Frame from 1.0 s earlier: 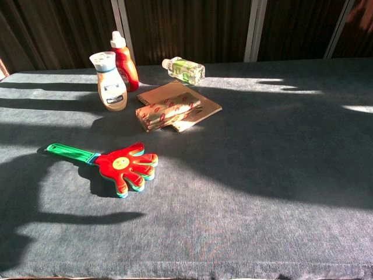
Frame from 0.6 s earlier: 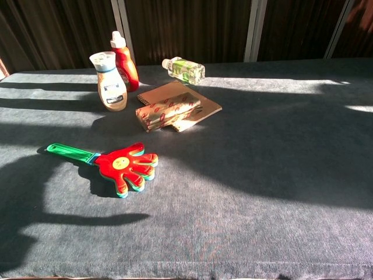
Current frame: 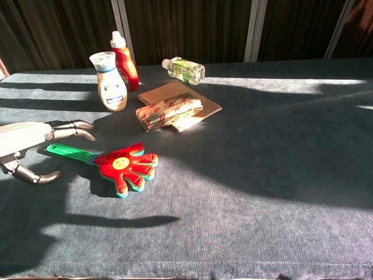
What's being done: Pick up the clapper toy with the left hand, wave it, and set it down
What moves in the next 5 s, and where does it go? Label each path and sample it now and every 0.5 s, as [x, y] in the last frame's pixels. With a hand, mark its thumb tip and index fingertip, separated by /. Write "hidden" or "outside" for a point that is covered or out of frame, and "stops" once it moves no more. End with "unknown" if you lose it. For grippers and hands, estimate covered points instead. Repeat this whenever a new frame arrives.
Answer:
red hand-shaped clapper toy with green handle: [113, 164] [113, 164] [112, 167] [113, 167] [114, 167] [114, 143] [93, 74] [1, 26] [65, 85] hidden hidden
left robot hand: [61, 173]/[95, 140] [76, 170]/[97, 152] [79, 173]/[96, 159] [86, 171]/[99, 160] [88, 171]/[99, 160] [85, 152]/[96, 138] [64, 101]/[72, 85] [1, 54]/[8, 38] [39, 104]/[50, 87] [22, 79]/[28, 63] [18, 76]/[24, 60]

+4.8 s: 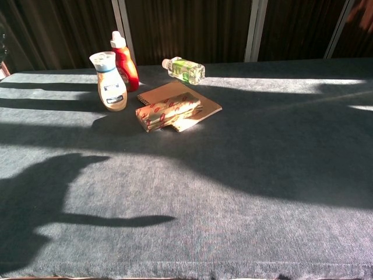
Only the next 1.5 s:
red hand-shaped clapper toy with green handle: hidden [90, 115] [99, 133] [107, 158]
left robot hand: [0, 47]/[0, 32] [44, 119]/[59, 101] [66, 147]/[81, 131] [78, 163]/[91, 150]

